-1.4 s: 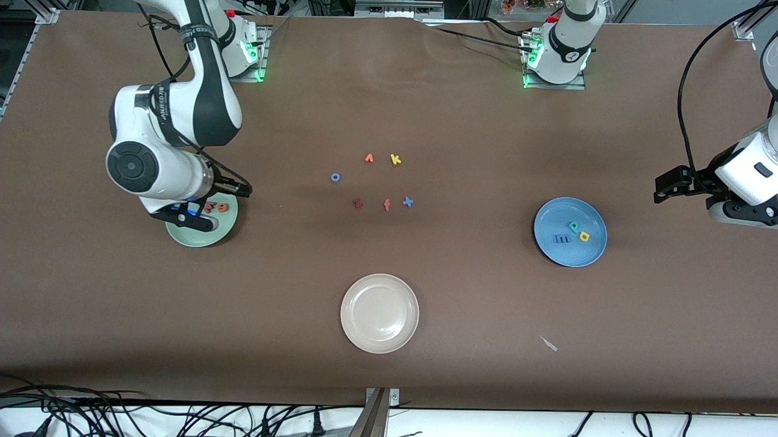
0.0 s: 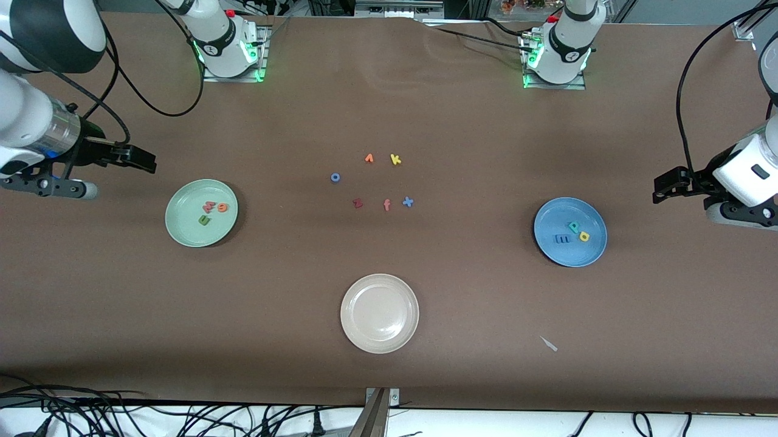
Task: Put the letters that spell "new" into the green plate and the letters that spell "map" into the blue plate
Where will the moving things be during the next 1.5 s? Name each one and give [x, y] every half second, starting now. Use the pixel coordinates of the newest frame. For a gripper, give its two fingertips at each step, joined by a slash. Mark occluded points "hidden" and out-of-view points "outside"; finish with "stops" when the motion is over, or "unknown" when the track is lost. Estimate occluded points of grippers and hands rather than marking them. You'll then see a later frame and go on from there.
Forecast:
robot's right gripper: [110, 163]/[153, 169] [100, 169]/[145, 173] stops

